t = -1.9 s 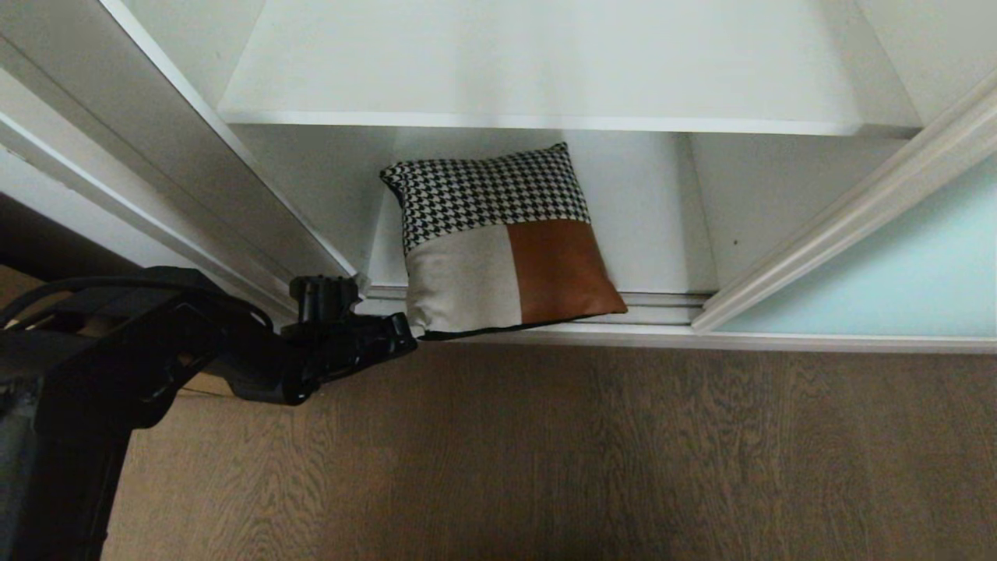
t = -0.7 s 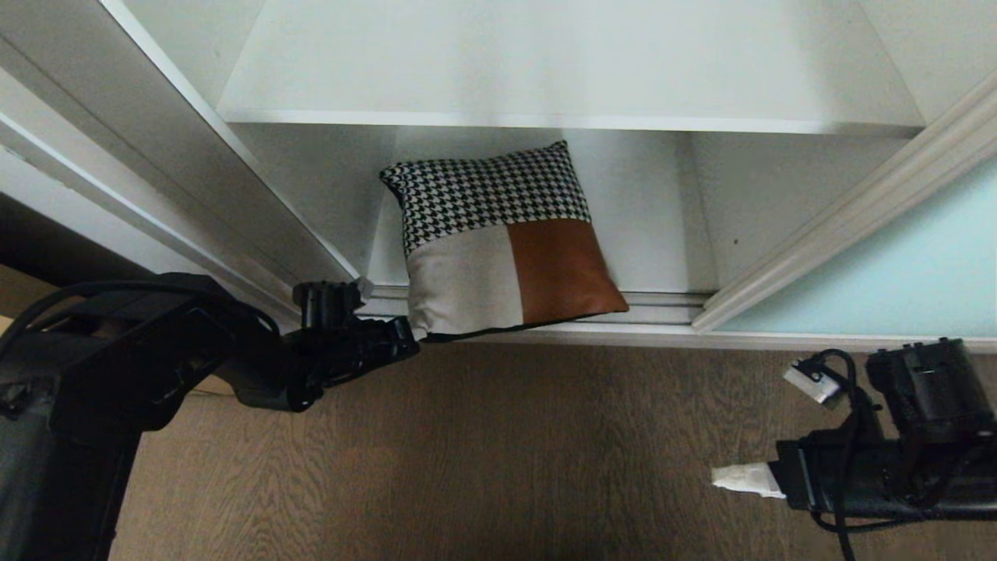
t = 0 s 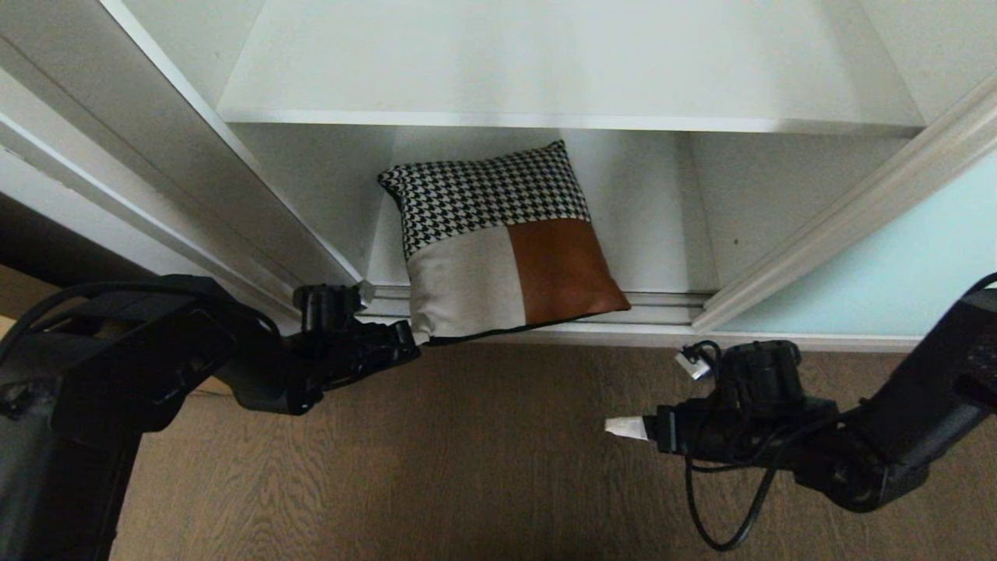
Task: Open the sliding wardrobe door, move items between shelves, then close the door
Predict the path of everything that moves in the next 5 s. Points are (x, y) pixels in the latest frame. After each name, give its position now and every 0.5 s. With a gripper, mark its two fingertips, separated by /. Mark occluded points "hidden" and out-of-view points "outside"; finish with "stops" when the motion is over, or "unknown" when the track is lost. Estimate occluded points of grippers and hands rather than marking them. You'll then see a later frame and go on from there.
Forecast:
robot's right gripper: (612, 433)/(639, 439) (576, 399)/(607, 404) (570, 345)/(601, 353) (581, 339)/(612, 348) (584, 322)/(614, 331) (587, 309)/(615, 318) (594, 303)/(624, 313) (602, 293)/(631, 304) (603, 286)/(633, 297) (607, 289)/(625, 298) (610, 303)/(613, 304)

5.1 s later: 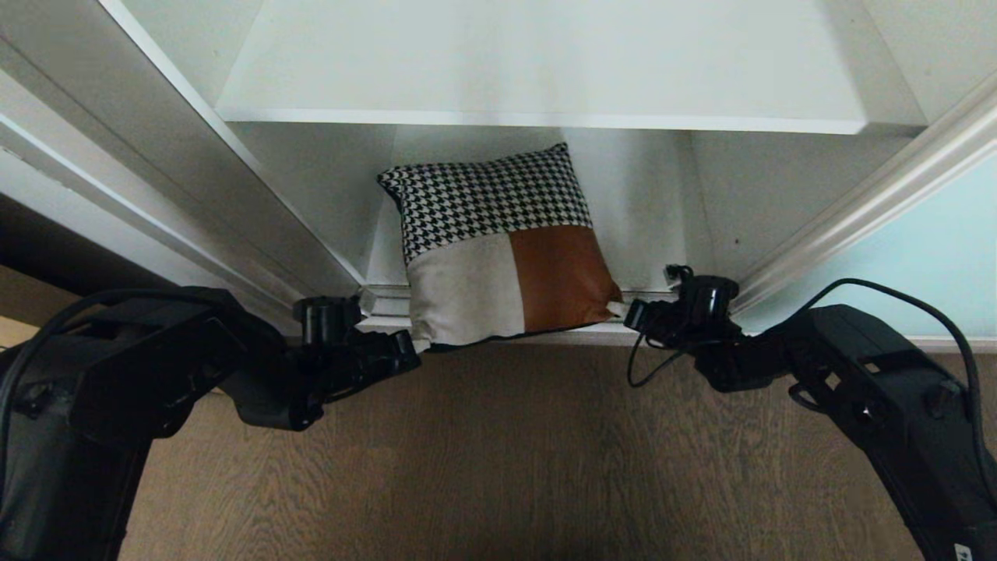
patchwork cushion: (500, 246) (504, 255) (528, 259) (545, 282) (570, 328) (613, 374) (642, 411) (642, 419) (641, 413) stops
light blue sliding wardrobe door: (897, 252) (897, 252) (897, 252) (897, 252) (897, 252) (897, 252) (897, 252) (896, 239) (893, 209) (890, 196) (886, 201)
robot's left gripper: (424, 346)/(425, 345) (422, 343)/(423, 343) (437, 331)/(438, 330) (421, 301)/(422, 300) (408, 296)/(409, 296) (384, 313)/(385, 313) (346, 307)/(347, 306) (321, 319)/(322, 318) (337, 292)/(338, 291) (348, 298)/(349, 297) (342, 283)/(343, 283)
robot's right gripper: (609, 308)/(612, 309) (608, 319)/(611, 321) (612, 308)/(615, 310) (645, 304)/(647, 306) (715, 317)/(716, 319) (841, 367)/(838, 368) (984, 426)/(975, 426) outside outside/(995, 441) (994, 444)/(984, 445) (983, 438)/(973, 439)

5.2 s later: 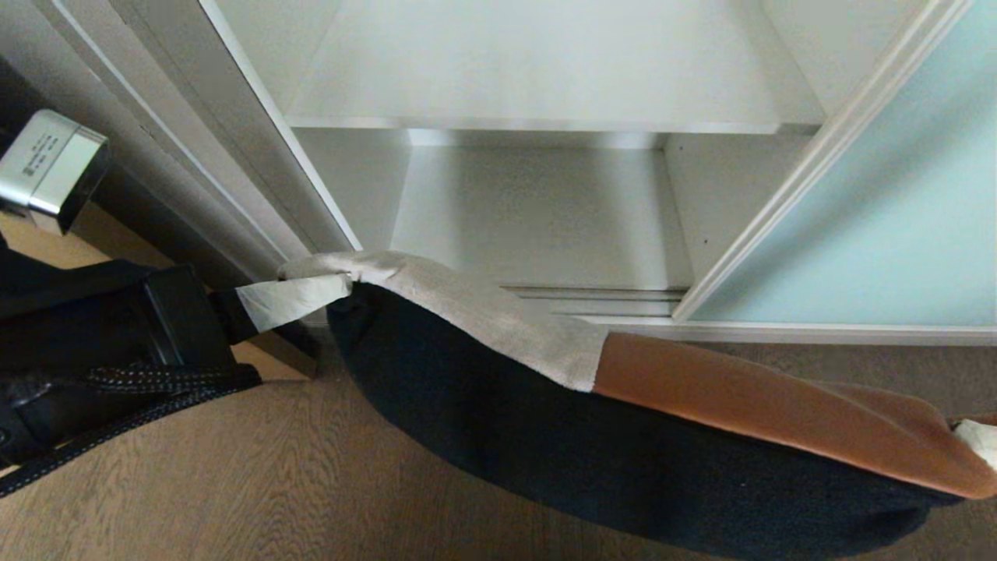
patchwork cushion: (632, 413) (626, 409) (623, 421) (622, 427) (620, 436) (620, 444) (620, 454) (618, 462) (617, 463) (617, 463) (601, 435)
light blue sliding wardrobe door: (885, 203) (878, 213) (871, 221) (864, 230) (857, 238) (852, 241) (847, 245) (852, 255) (865, 276) (884, 315) (891, 330)
robot's right gripper: (979, 434)/(970, 435) (978, 436)/(968, 437) (976, 438)/(967, 439) (973, 438)/(964, 439) (970, 439)/(961, 440) (973, 440)/(963, 441) (970, 442)/(961, 443) (966, 433)/(957, 434) (958, 431)/(949, 433) (953, 431)/(945, 433) (934, 361)/(927, 365)

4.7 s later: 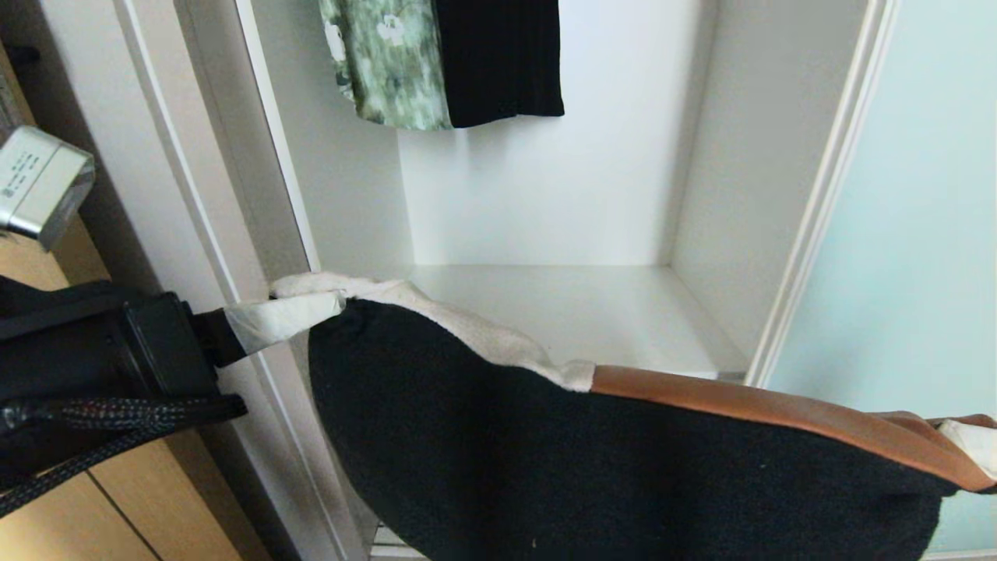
patchwork cushion: (617, 464) (594, 421) (565, 303) (538, 231) (522, 221) (517, 261) (521, 287) stops
robot's left gripper: (331, 293)/(332, 293) (312, 251)/(313, 251) (305, 178)/(306, 177) (331, 121)/(332, 120) (361, 126)/(361, 125) (383, 232)/(384, 232) (401, 305)/(401, 305) (405, 318)/(405, 318) (405, 330)/(405, 329) (426, 334)/(427, 334) (411, 322)/(437, 317)
robot's right gripper: (949, 428)/(941, 429) (909, 316)/(902, 322) (823, 149)/(821, 158) (720, 69)/(720, 77) (665, 110)/(667, 114) (635, 210)/(636, 213) (649, 269)/(651, 272) (641, 295)/(643, 298) (637, 314)/(638, 314) (636, 320)/(637, 320) (645, 306)/(645, 307)

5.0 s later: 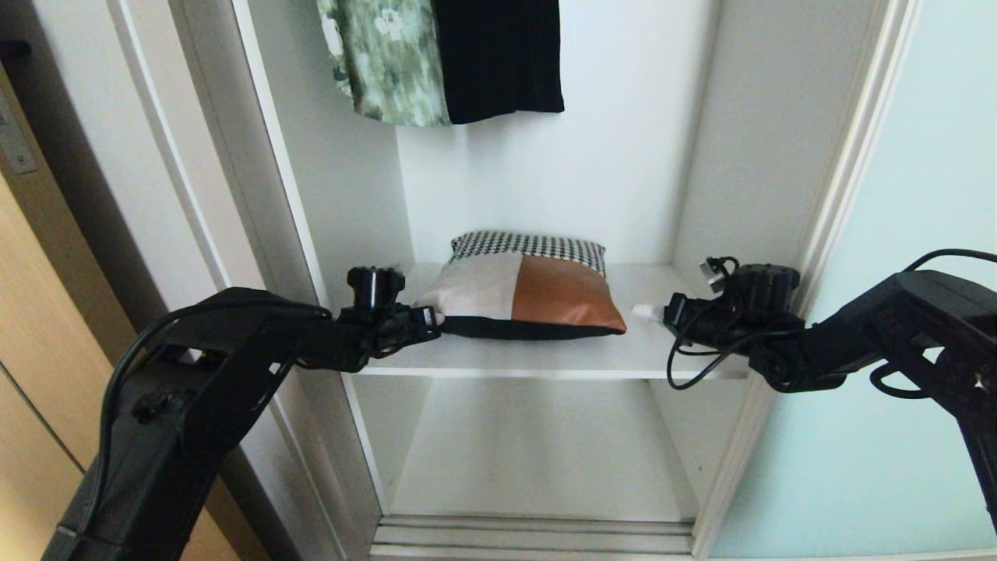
robot's left gripper: (411, 322)/(437, 317) (406, 326)/(446, 320) (401, 313)/(447, 307) (392, 307)/(442, 302) (394, 297)/(416, 294) (344, 286)/(345, 286) (194, 316)/(196, 316) (16, 463)/(19, 462) outside outside outside
robot's right gripper: (645, 306)/(645, 307) (656, 303)/(656, 303) (657, 303)/(657, 303) (655, 307)/(655, 307) (658, 310)/(658, 311) (687, 291)/(687, 291) (814, 326)/(813, 327) outside outside stops

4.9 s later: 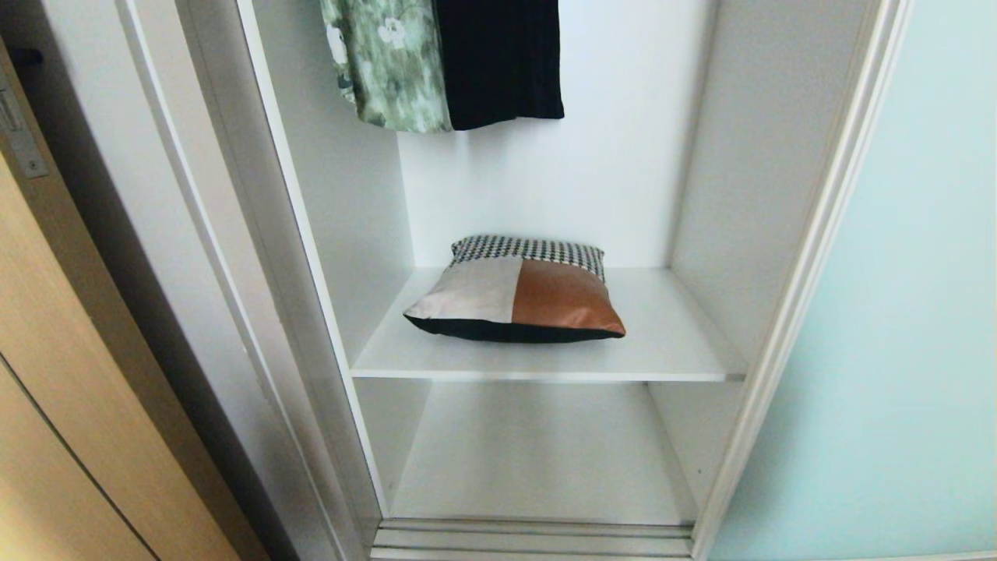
robot's right gripper: outside outside outside outside (974, 266)/(974, 268) (931, 250)/(932, 251) (893, 252)/(893, 253) (880, 241)/(881, 242) (870, 249)/(871, 251) (853, 251)/(854, 252) (840, 251)/(841, 252)

